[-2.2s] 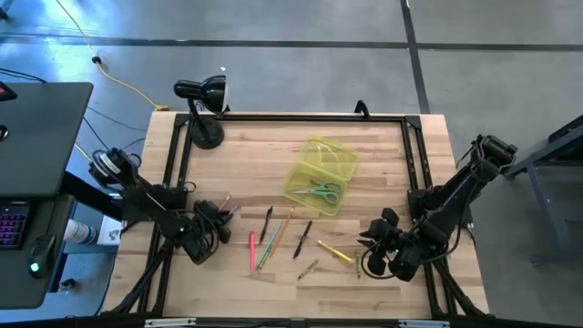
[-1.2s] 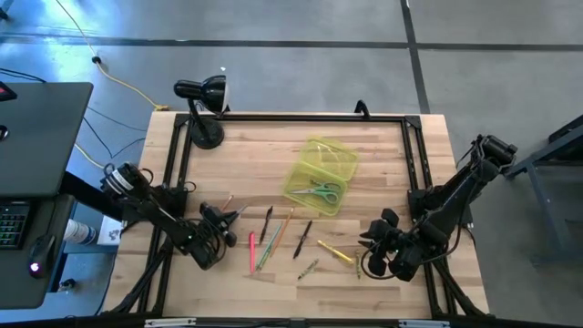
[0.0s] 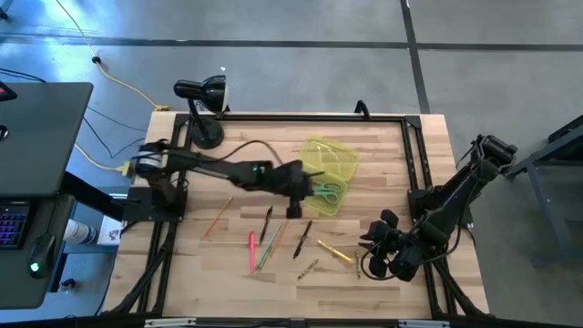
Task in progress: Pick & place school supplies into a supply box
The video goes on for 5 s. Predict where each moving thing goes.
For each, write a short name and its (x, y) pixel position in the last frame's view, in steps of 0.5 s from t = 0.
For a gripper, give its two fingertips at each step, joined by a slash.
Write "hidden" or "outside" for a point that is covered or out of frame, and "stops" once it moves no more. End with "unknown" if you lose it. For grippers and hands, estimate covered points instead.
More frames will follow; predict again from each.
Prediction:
robot's left gripper: (313, 193)/(313, 194) (326, 190)/(326, 192) (325, 183)/(327, 188) (308, 181)/(309, 187) (250, 163)/(252, 167) (219, 191)/(222, 193) (221, 206)/(224, 208) (223, 206)/(226, 208) stops

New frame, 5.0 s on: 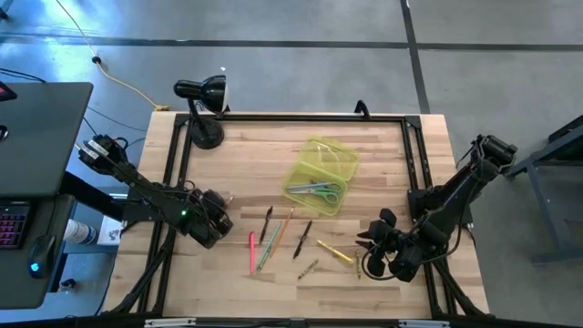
orange pencil: (217, 218) (217, 218) (217, 218) (217, 218) (218, 217) (225, 215) (233, 211) (237, 208) (245, 207) (280, 202) (311, 188)
robot's left gripper: (226, 205)/(229, 208) (227, 207)/(229, 210) (224, 203)/(226, 206) (225, 203)/(228, 205) (226, 202)/(229, 205) (234, 204)/(237, 206) (240, 197)/(243, 199) (242, 195)/(243, 196) (253, 195)/(254, 196) (299, 201)/(299, 202) (329, 190)/(329, 191)

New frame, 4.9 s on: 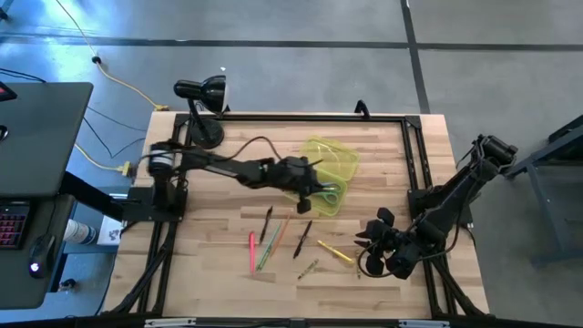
robot's left gripper: (324, 189)/(324, 190) (331, 193)/(331, 195) (329, 187)/(330, 189) (330, 180)/(331, 183) (324, 180)/(325, 183) (324, 182)/(325, 185) (329, 175)/(330, 178) (320, 178)/(321, 181) (321, 180)/(322, 183) (320, 180)/(321, 183) (322, 176)/(323, 179)

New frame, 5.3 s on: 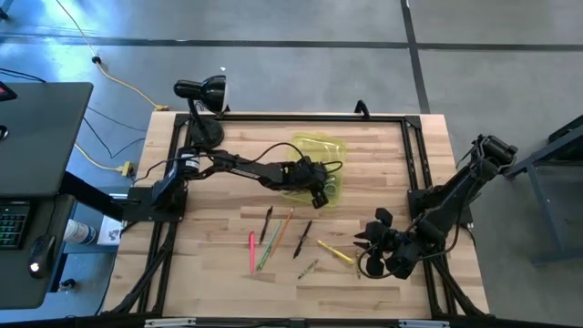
robot's left gripper: (325, 180)/(327, 183) (322, 173)/(329, 185) (307, 172)/(310, 182) (258, 184)/(263, 191) (241, 225)/(248, 231) (221, 225)/(229, 229) (229, 218)/(236, 222) stops
robot's right gripper: (354, 243)/(355, 238) (354, 243)/(355, 238) (353, 243)/(354, 238) (353, 243)/(354, 239) (353, 242)/(354, 237) (351, 238)/(352, 233) (333, 260)/(333, 254) (331, 254)/(333, 246) (333, 250)/(335, 242) (332, 252)/(335, 244) (333, 250)/(333, 249)

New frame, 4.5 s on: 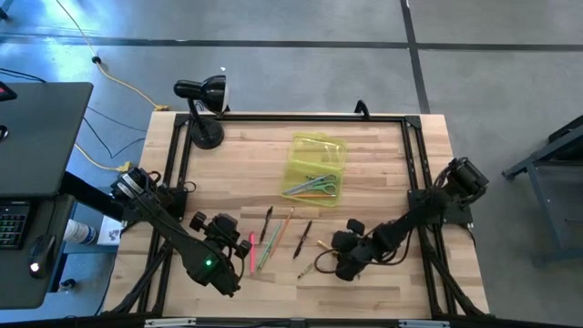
yellow marker: (335, 251) (333, 251) (328, 228) (322, 205) (318, 187) (318, 188) (317, 192) (315, 200) stops
robot's left gripper: (229, 218)/(237, 222) (229, 218)/(236, 223) (228, 218)/(236, 223) (232, 223)/(240, 227) (232, 222)/(240, 227) (232, 223)/(240, 227) (239, 237)/(247, 241) (246, 246)/(253, 249) stops
robot's right gripper: (332, 252)/(335, 244) (333, 250)/(333, 249) (320, 208)/(320, 208) (317, 182)/(317, 182) (317, 187)/(317, 185) (316, 184)/(318, 178) (313, 181)/(315, 174) (314, 192)/(315, 185) stops

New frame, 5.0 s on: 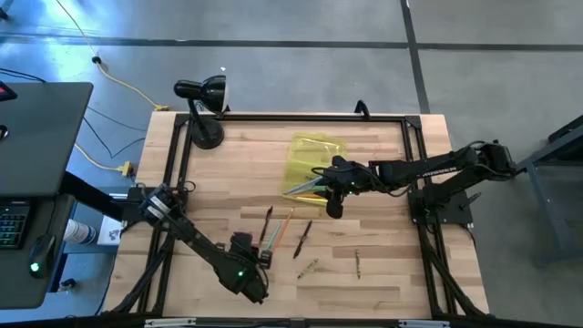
pink marker: (251, 252) (244, 250) (242, 250) (244, 249) (246, 247) (247, 245) (249, 239) (267, 210) (301, 188) (306, 188) (306, 190)
robot's left gripper: (246, 245)/(253, 246) (241, 241)/(248, 242) (240, 243)/(247, 243) (244, 240)/(251, 240) (247, 236)/(254, 238) (253, 234)/(256, 235) (254, 227)/(256, 228) (276, 199)/(278, 200) (321, 180)/(322, 182) (315, 185)/(317, 189) (313, 183)/(319, 191)
robot's right gripper: (314, 193)/(315, 185) (314, 193)/(316, 186) (315, 193)/(316, 186) (315, 193)/(316, 186) (315, 193)/(316, 186) (315, 196)/(316, 189) (316, 208)/(316, 201) (333, 236)/(333, 228) (346, 251)/(346, 244) (352, 262)/(352, 254) (351, 263)/(351, 254)

